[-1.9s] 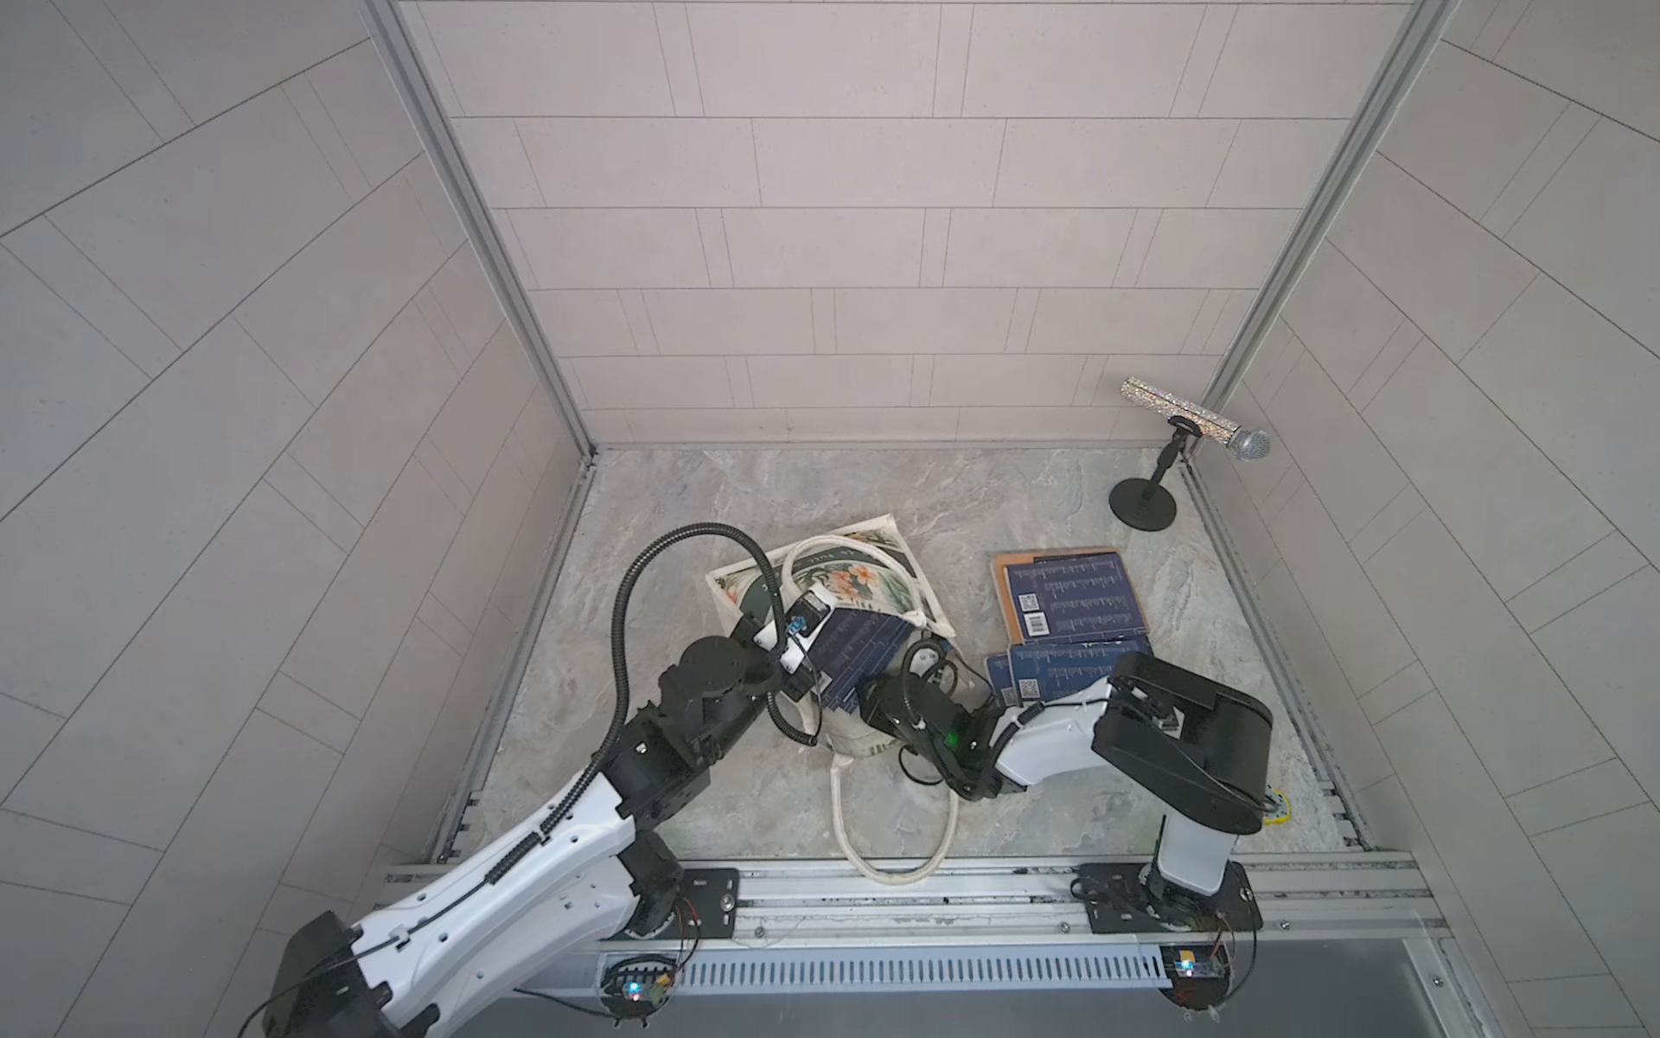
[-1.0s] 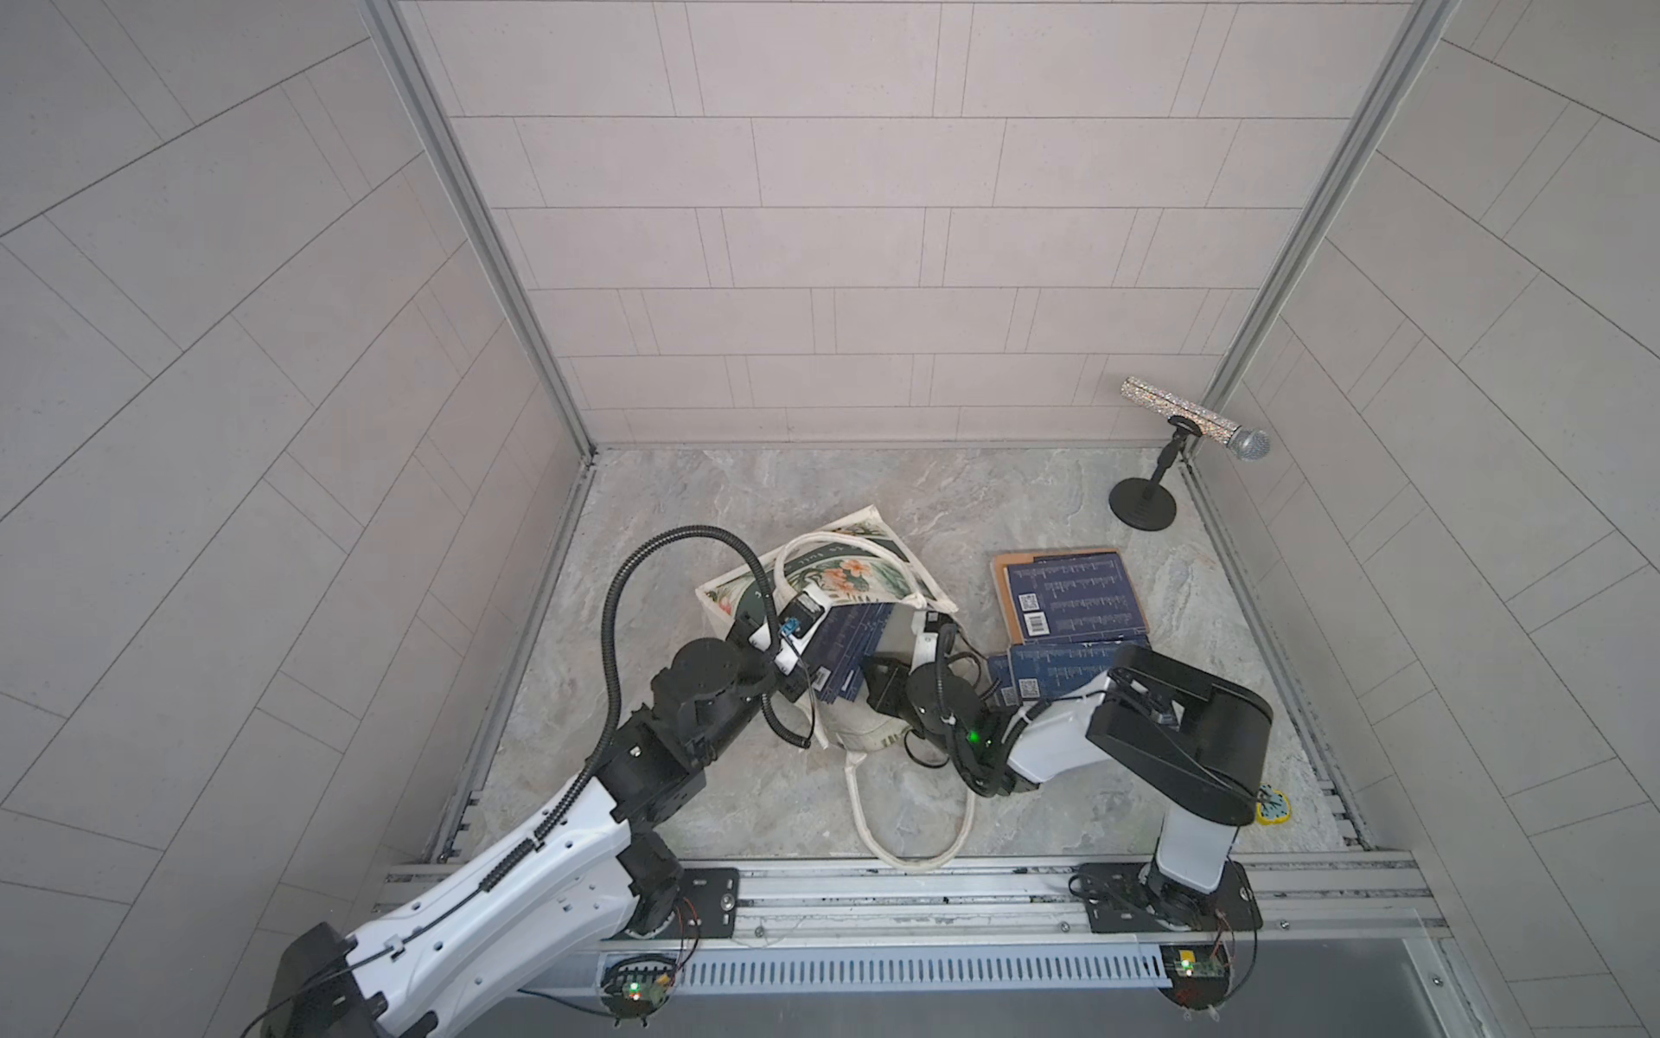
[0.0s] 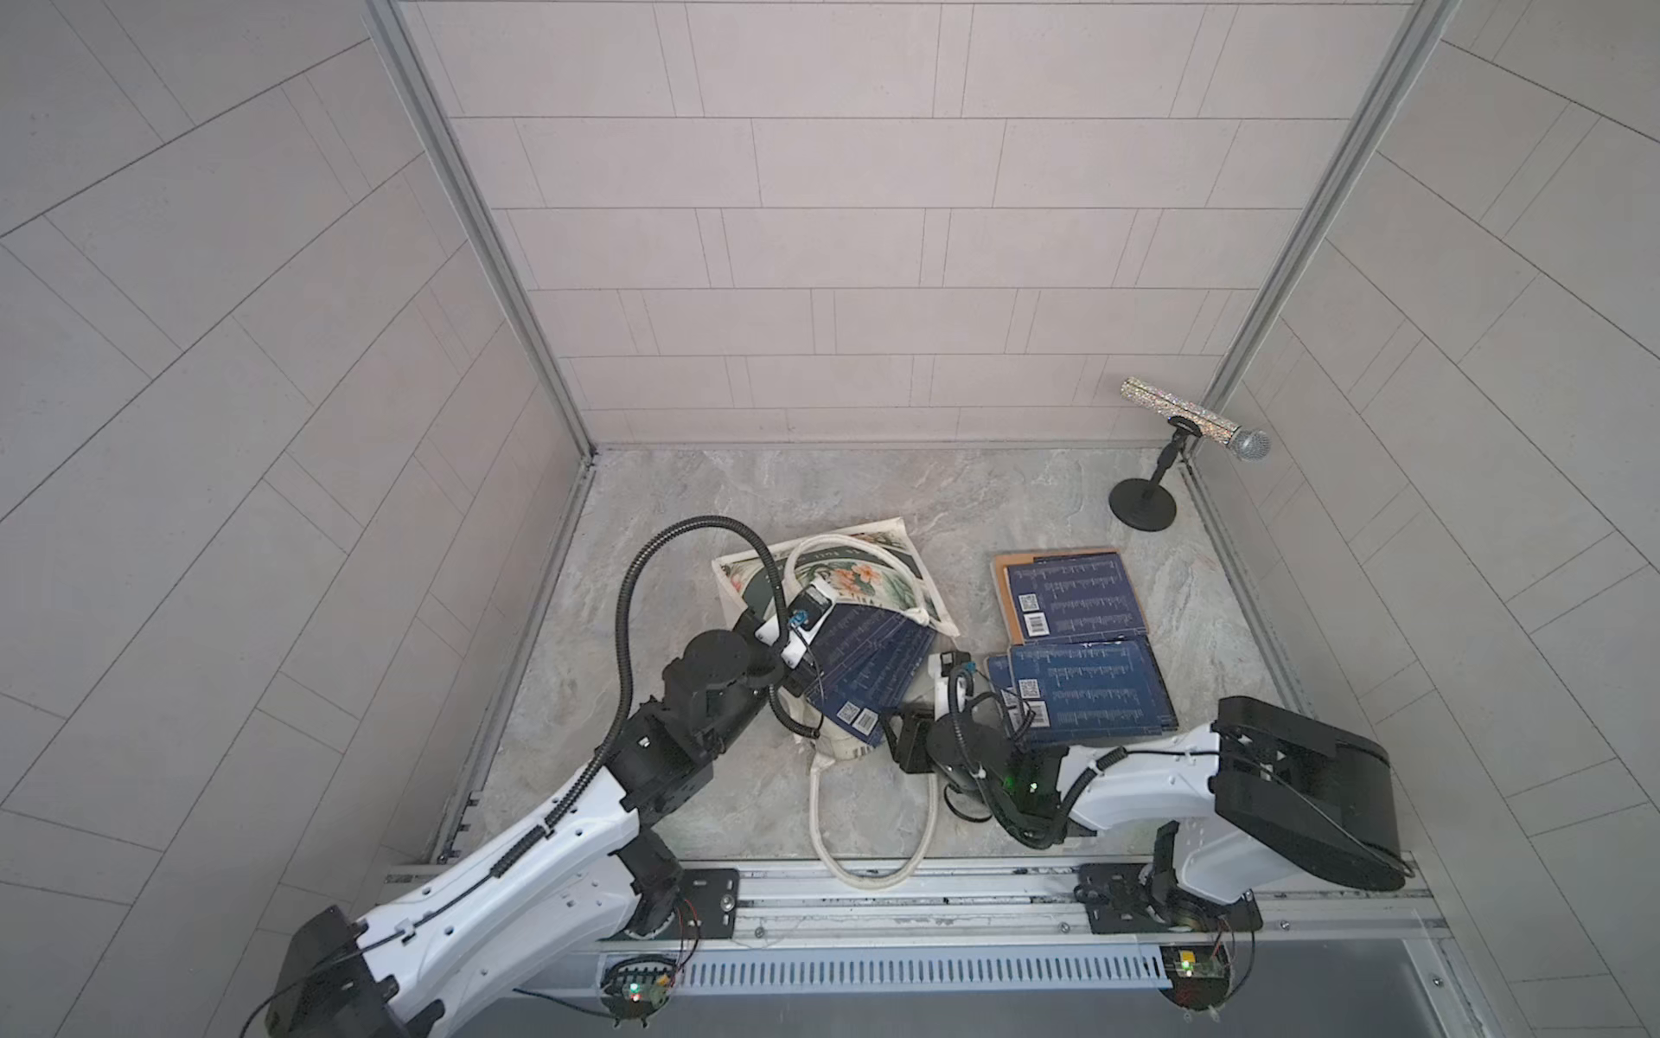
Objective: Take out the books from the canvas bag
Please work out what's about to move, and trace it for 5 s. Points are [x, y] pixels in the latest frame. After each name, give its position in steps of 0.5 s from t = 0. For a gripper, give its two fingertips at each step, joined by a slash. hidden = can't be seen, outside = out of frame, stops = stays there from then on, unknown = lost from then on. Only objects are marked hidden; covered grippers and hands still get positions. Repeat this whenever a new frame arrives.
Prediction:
dark blue book: [861, 670] [863, 663] [859, 649] [877, 652] [954, 617] [1030, 607] [1098, 606] [1106, 595] [1084, 597] stops
left gripper: [812, 599]/[822, 610] [812, 596]/[822, 606] [810, 575]/[820, 583] [805, 561]/[815, 568] stops
right gripper: [879, 714]/[887, 734] [869, 692]/[874, 710] [865, 671]/[870, 687] [884, 673]/[888, 687] [960, 644]/[963, 657] [1026, 632]/[1025, 645] [1082, 627]/[1077, 640] [1089, 611]/[1079, 624] [1076, 602]/[1066, 615] [1074, 586]/[1061, 602] [1063, 592]/[1048, 607]

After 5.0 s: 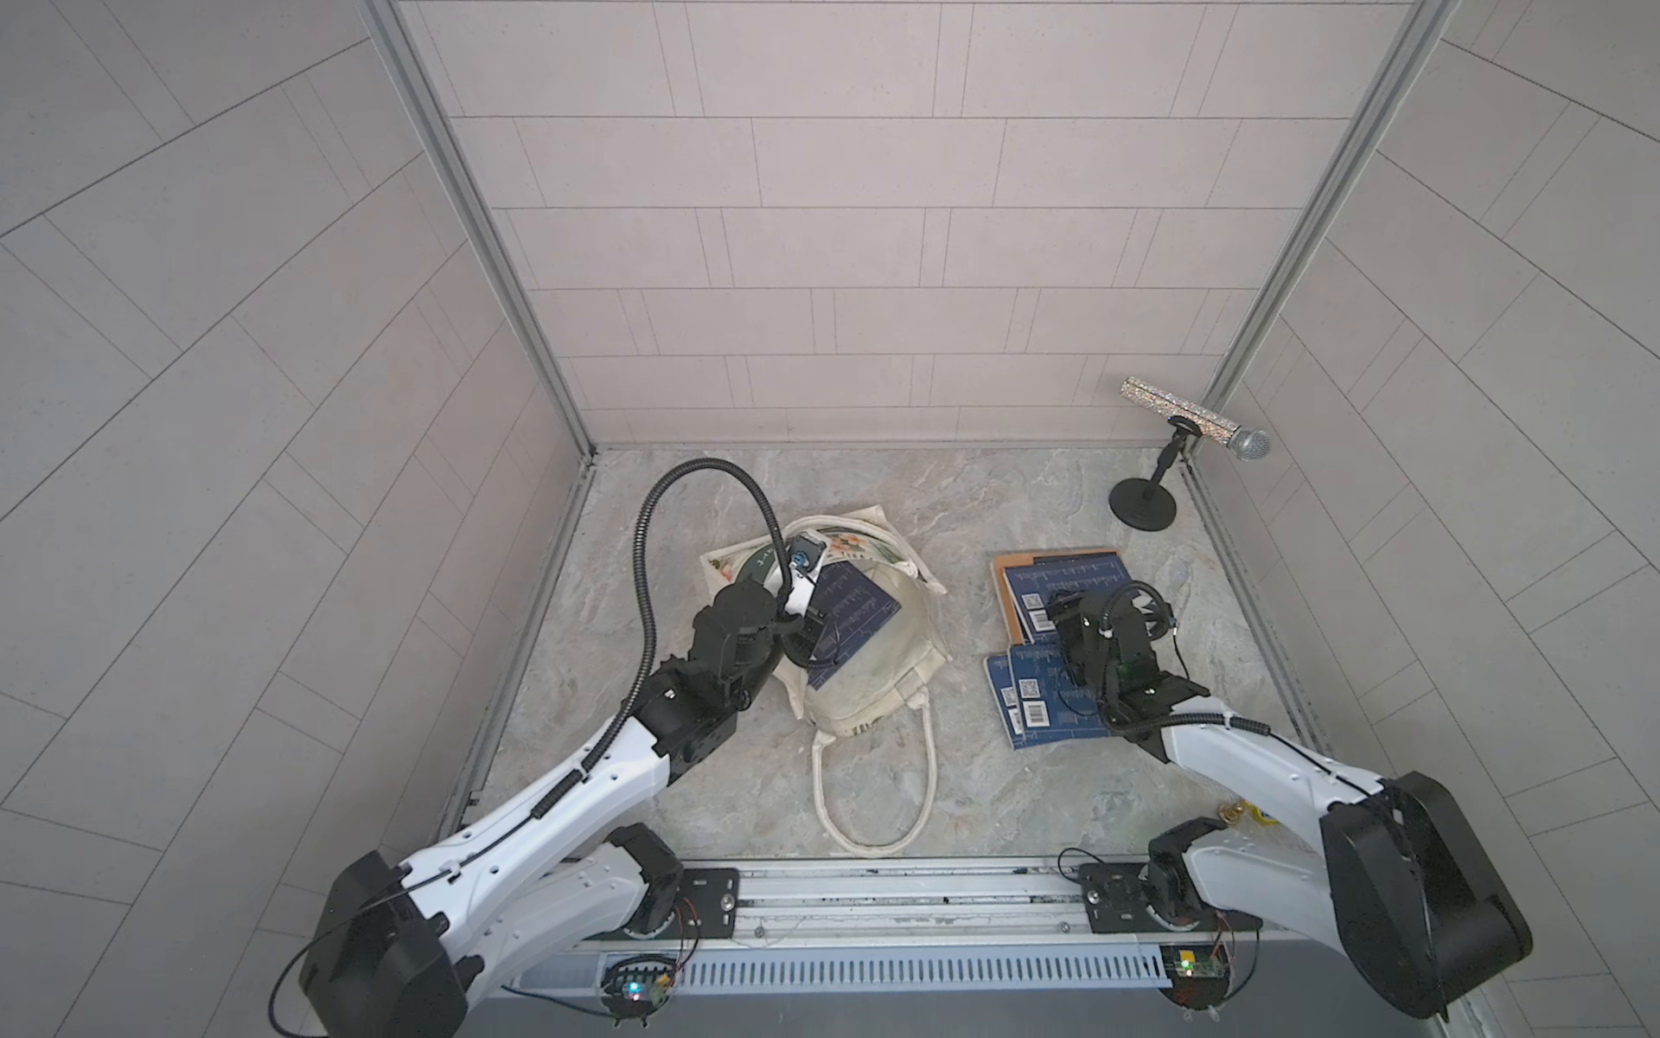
left gripper: [801, 555]/[812, 563] [801, 555]/[812, 563] [802, 555]/[812, 563] [804, 557]/[814, 564] [803, 564]/[813, 571] [798, 575]/[808, 583] [788, 591]/[798, 599] [782, 595]/[793, 603] [781, 591]/[791, 598] [784, 580]/[794, 588] [788, 568]/[799, 576]
right gripper: [1063, 592]/[1048, 607] [1064, 590]/[1048, 608] [1051, 600]/[1038, 622] [960, 638]/[969, 675] [880, 685]/[891, 731] [843, 693]/[853, 739] [824, 686]/[834, 731] [823, 667]/[832, 708] [824, 639]/[829, 673] [829, 641]/[835, 667] [846, 658]/[851, 682]

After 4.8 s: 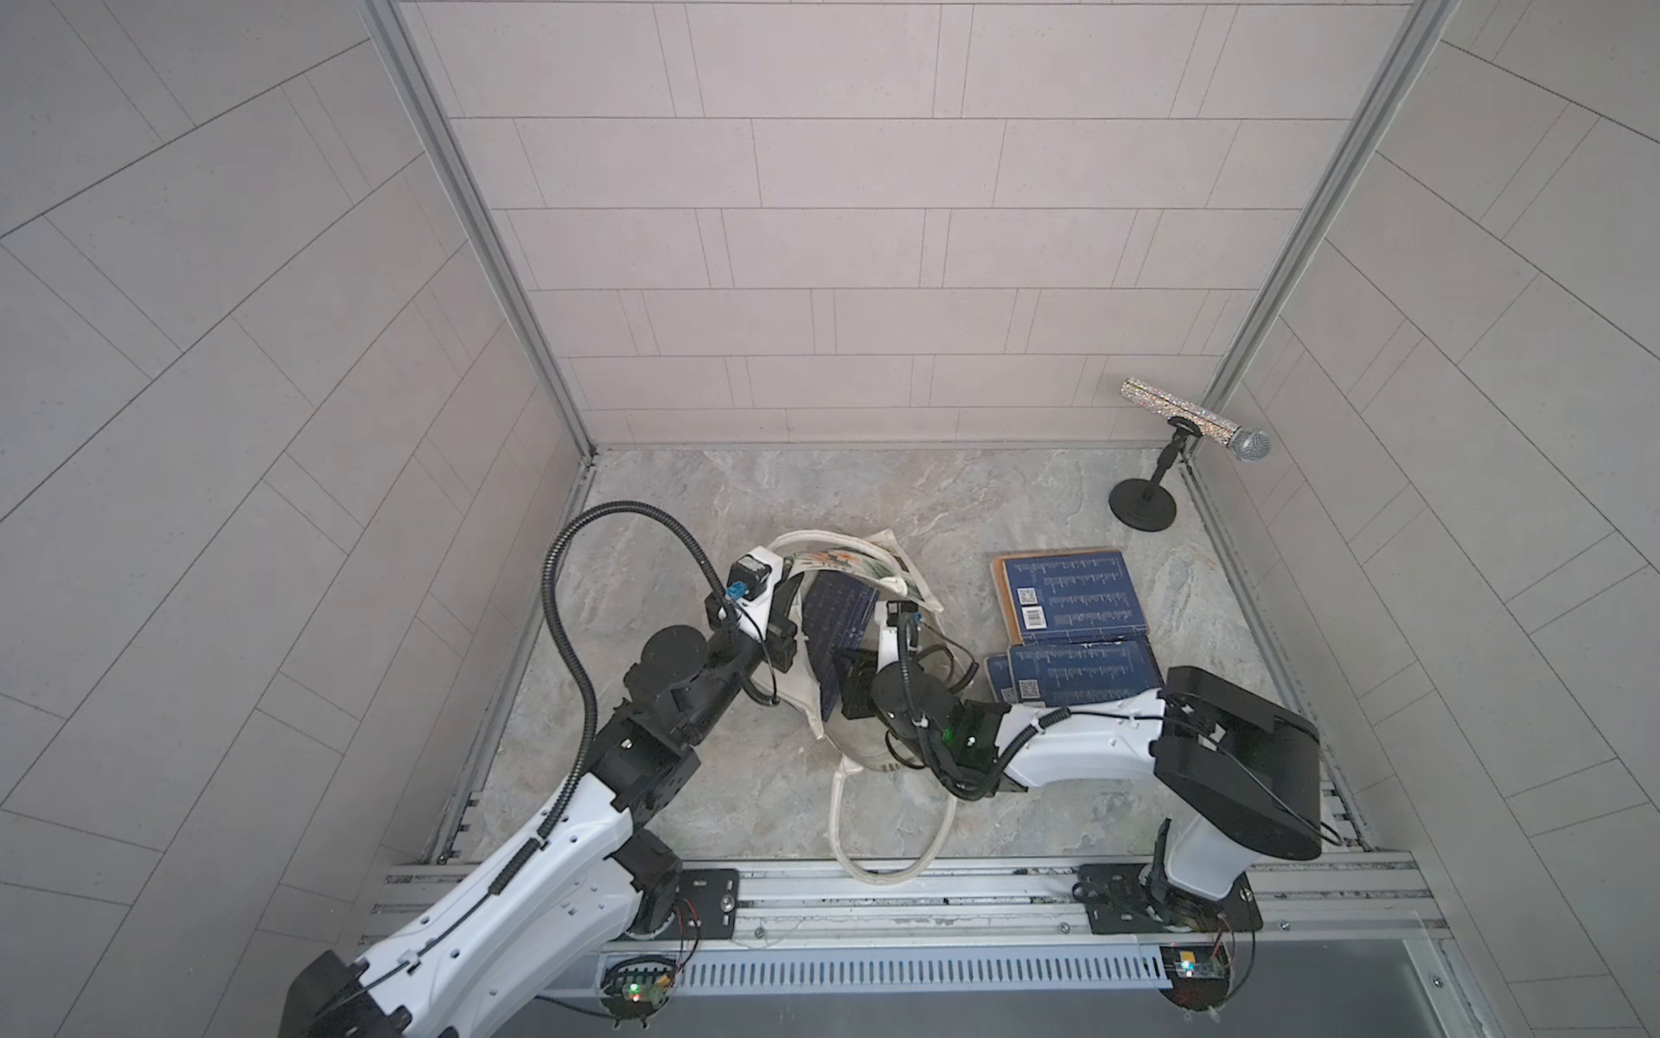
thick blue book: [835, 636] [839, 632] [839, 629] [835, 625] [839, 633] [857, 647] [890, 645] [929, 628] [1004, 610] [1094, 612] [1097, 651]
right gripper: [840, 654]/[846, 675] [853, 665]/[859, 693] [848, 673]/[854, 705] [843, 658]/[850, 688] [852, 650]/[856, 672] [873, 656]/[876, 672] [913, 657]/[915, 672] [957, 650]/[959, 666] [1029, 641]/[1028, 657] [1105, 643]/[1098, 658] [1108, 677]/[1100, 693]

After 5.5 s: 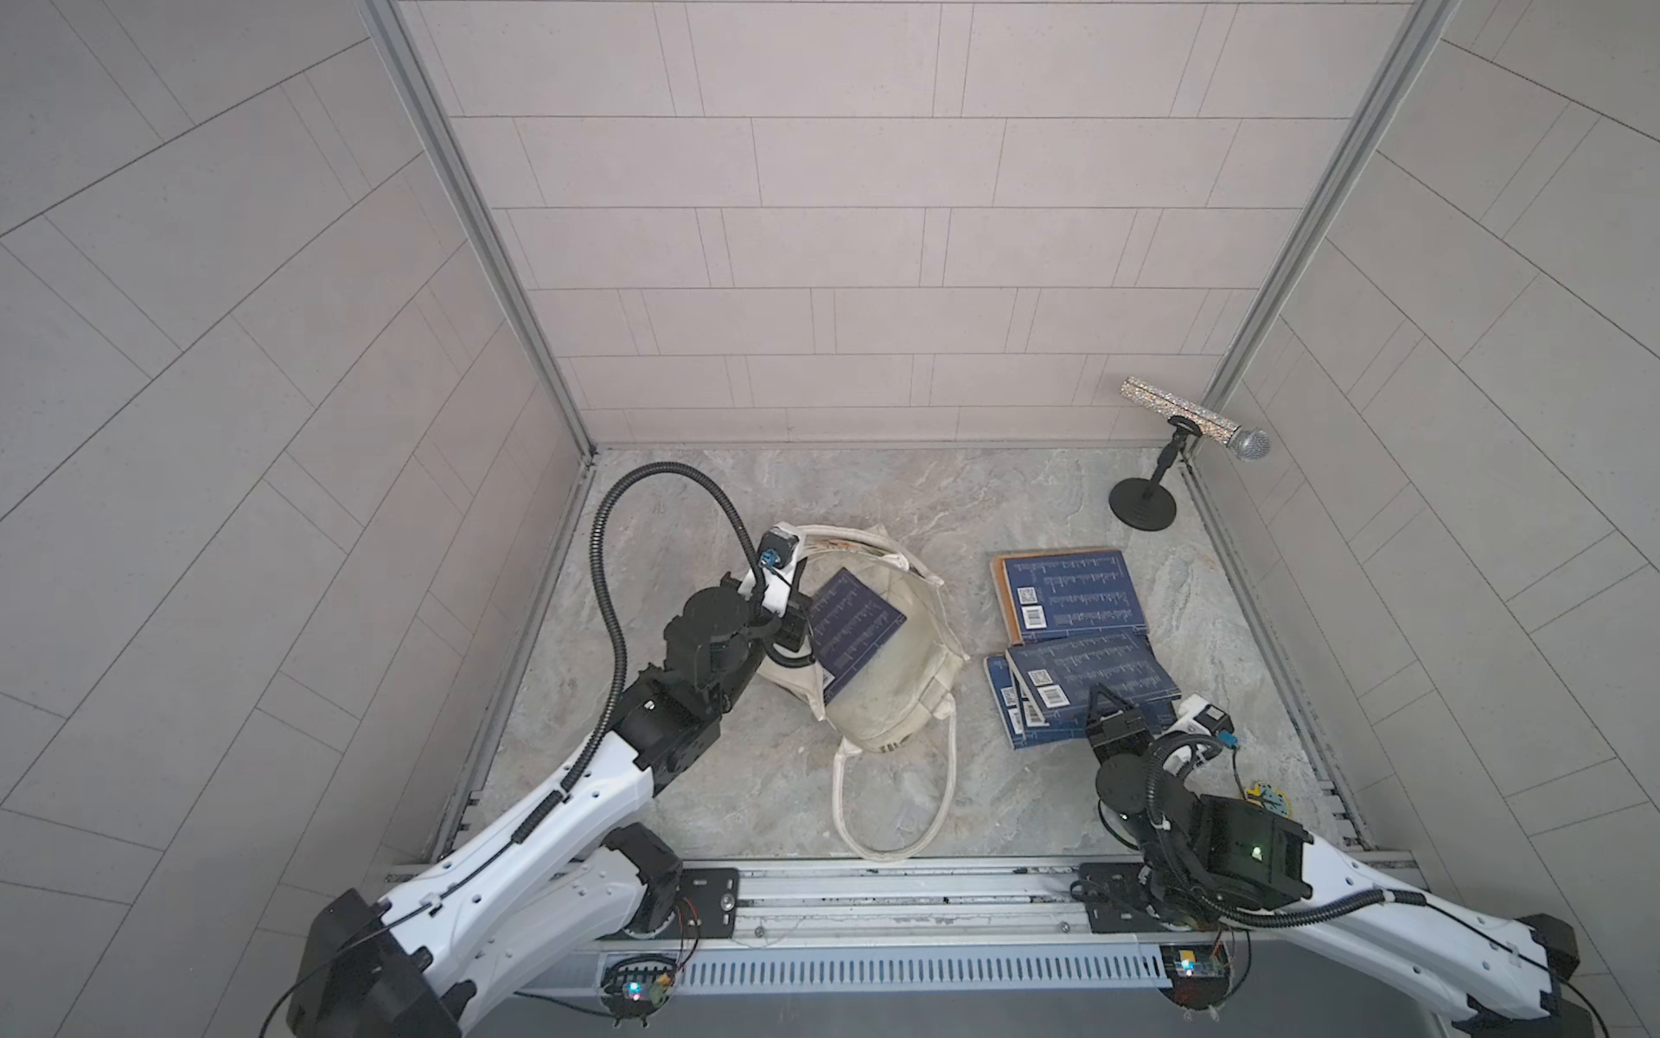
floral canvas tote bag: [859, 638] [859, 638] [859, 638] [846, 634] [840, 636] [837, 639] [836, 642] [838, 644] [835, 638] [826, 626] [814, 607]
purplish navy book: [843, 631] [843, 631] [843, 631] [841, 622] [842, 622] [844, 624] [844, 627] [843, 628] [840, 625] [831, 616] [822, 599]
left gripper: [794, 553]/[804, 561] [796, 553]/[806, 561] [796, 557]/[807, 565] [798, 564]/[809, 572] [799, 572]/[809, 580] [799, 580]/[809, 588] [800, 579]/[810, 587] [801, 573]/[812, 581] [801, 580]/[812, 588] [801, 595]/[812, 603] [800, 599]/[810, 607]
right gripper: [1100, 685]/[1092, 703] [1102, 679]/[1096, 710] [982, 671]/[989, 719] [842, 705]/[854, 759] [823, 707]/[835, 760] [834, 698]/[845, 750] [855, 699]/[867, 752] [859, 710]/[871, 763] [833, 703]/[843, 753] [823, 675]/[836, 722] [814, 654]/[829, 699]

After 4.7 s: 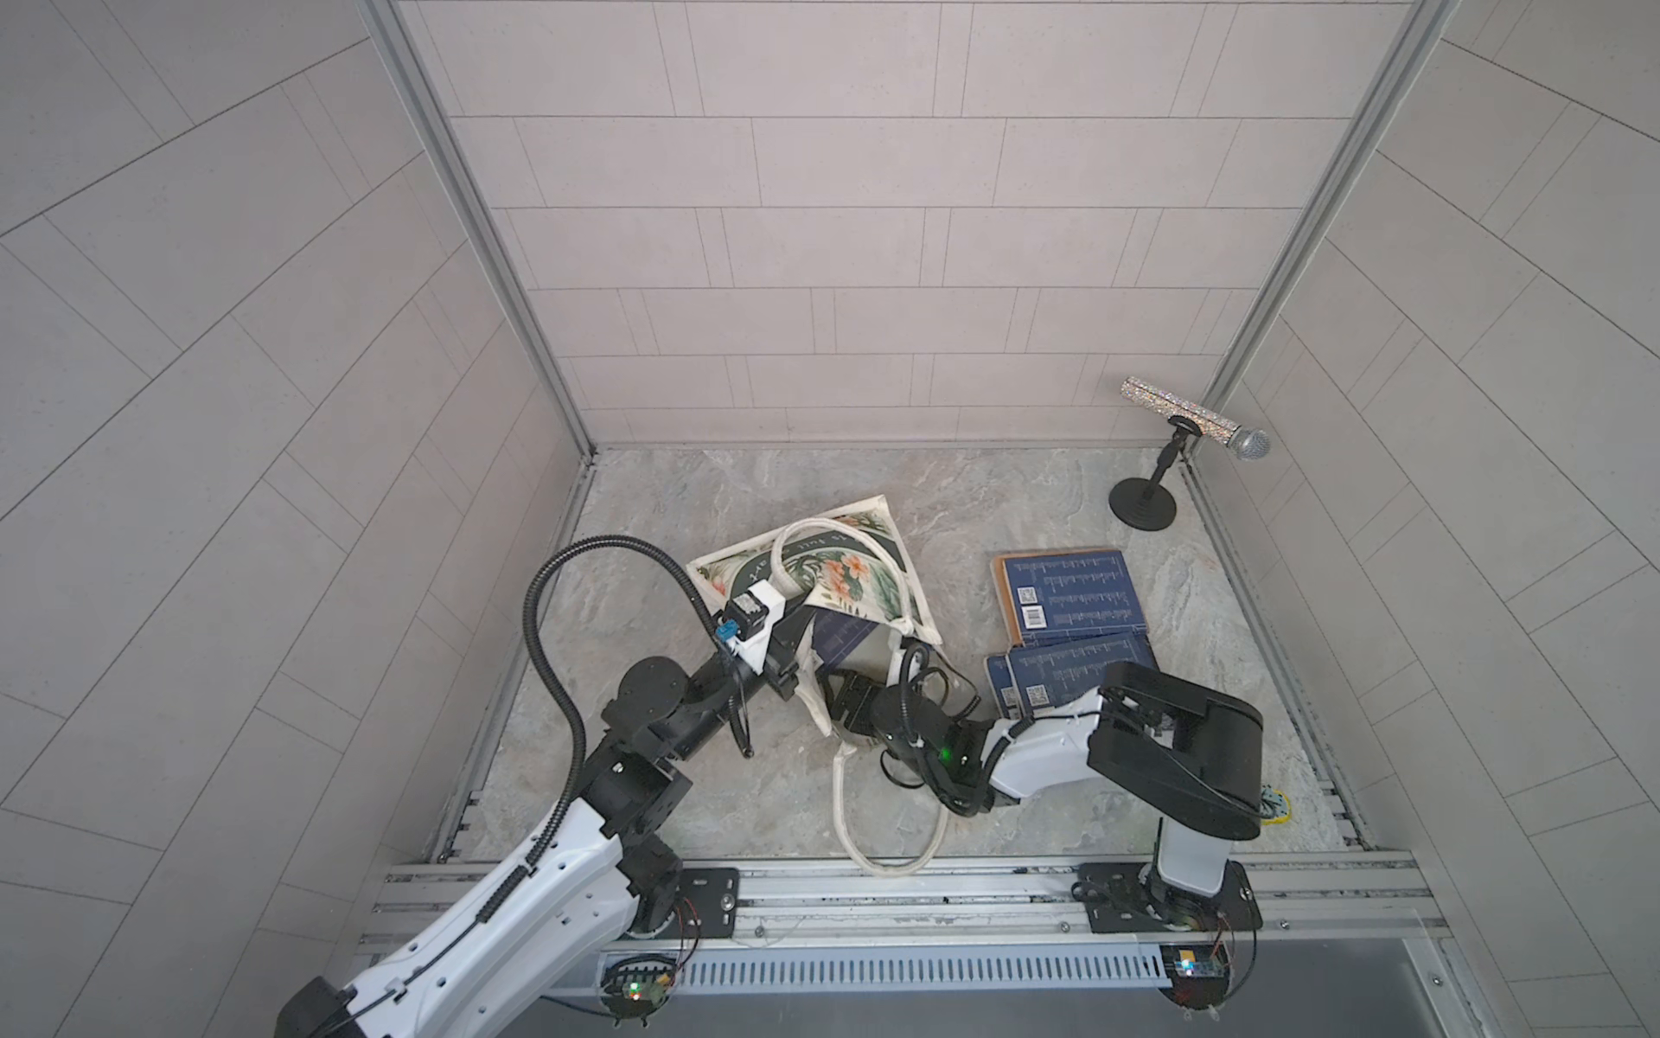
purplish navy book: [827, 612] [820, 592] [822, 586] [832, 590] [838, 595] [840, 604] [839, 633] [868, 638] [991, 576] [1084, 586] [1082, 599]
left gripper: [801, 599]/[812, 607] [799, 599]/[809, 607] [799, 599]/[809, 607] [799, 596]/[809, 604] [798, 592]/[808, 600] [794, 584]/[804, 592] [782, 568]/[792, 576] stops
right gripper: [817, 670]/[833, 716] [812, 646]/[827, 690] [814, 618]/[825, 662] [825, 608]/[834, 648] [831, 605]/[838, 637] [828, 612]/[833, 633] [834, 636]/[839, 652] [876, 637]/[881, 650] [999, 583]/[998, 596] [1087, 591]/[1079, 604] [1092, 599]/[1081, 615]

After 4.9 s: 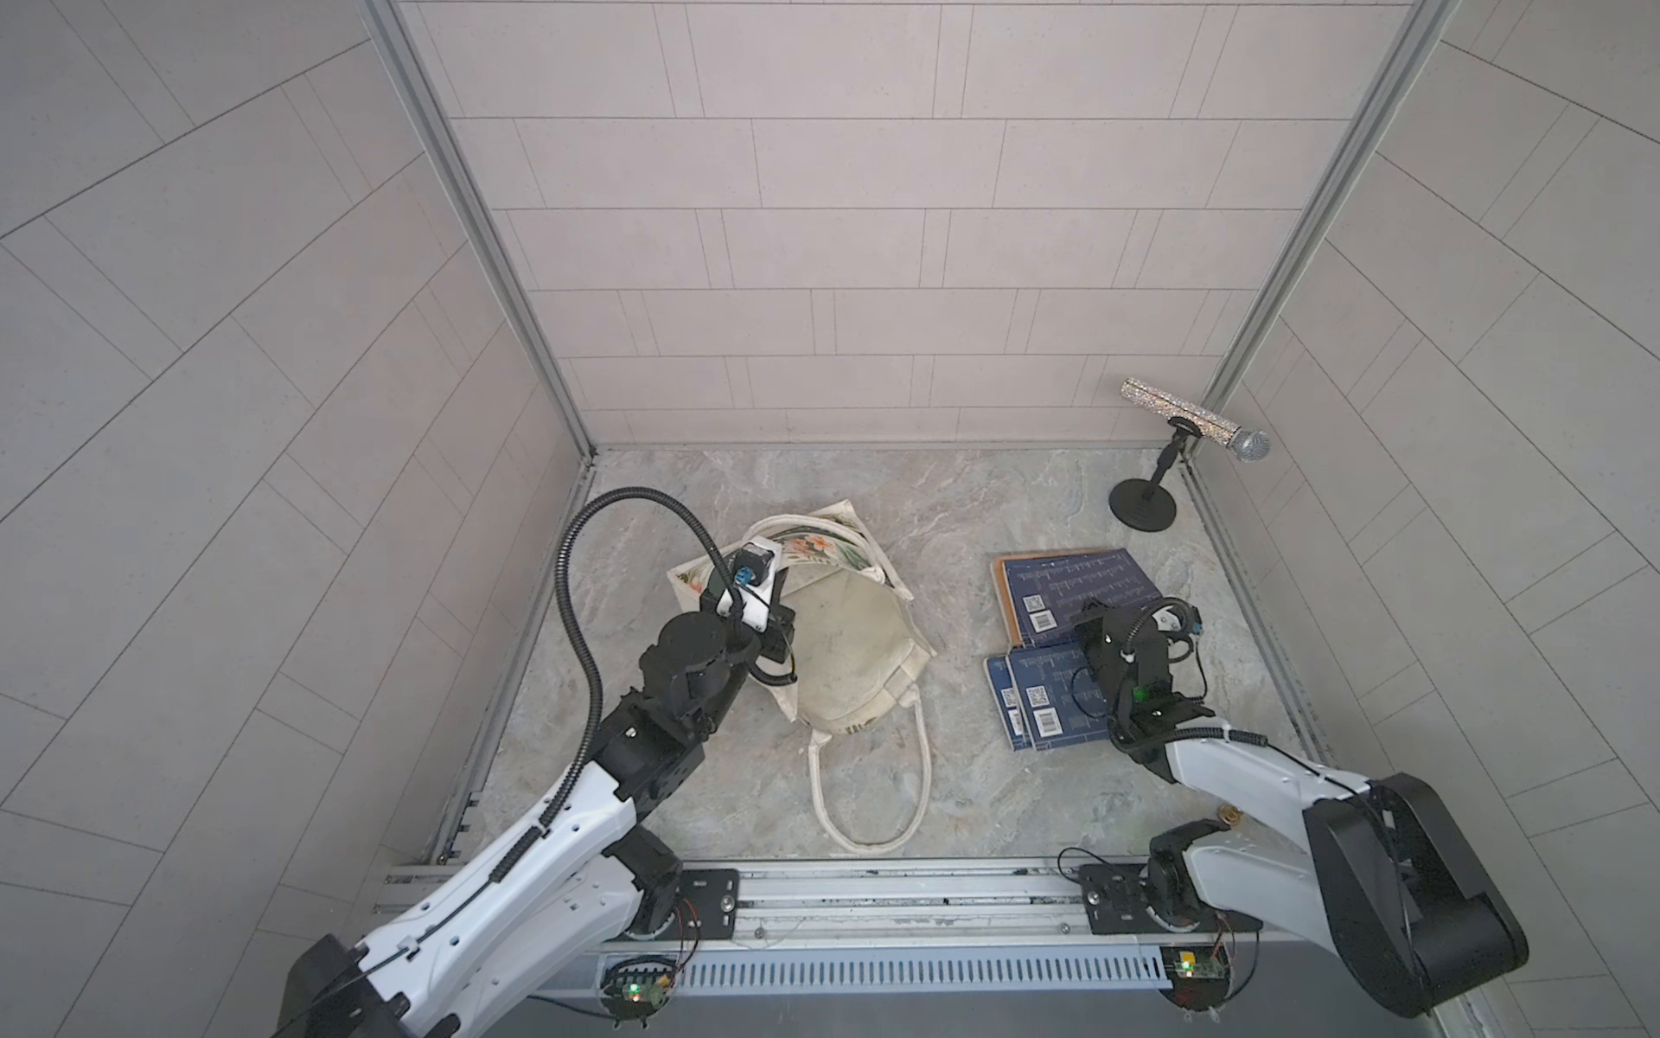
floral canvas tote bag: [814, 620] [814, 620] [820, 619] [826, 618] [832, 616] [831, 619] [839, 614] [832, 598] [838, 594] [900, 604] [905, 568]
left gripper: [773, 561]/[783, 568] [776, 561]/[786, 568] [781, 555]/[791, 562] [786, 549]/[796, 556] [789, 541]/[799, 549] [795, 546]/[805, 554] [813, 554]/[824, 562] [813, 551]/[823, 559] [808, 552]/[818, 560] [771, 534]/[834, 556] [685, 556]/[764, 571]
right gripper: [1092, 602]/[1082, 618] [1095, 576]/[1079, 599] [1057, 593]/[1050, 621] [1019, 610]/[1021, 643] [956, 674]/[972, 721] [874, 737]/[890, 794] [859, 700]/[868, 753] [868, 682]/[876, 734] [878, 676]/[886, 717] [896, 656]/[904, 685] [879, 607]/[889, 632]

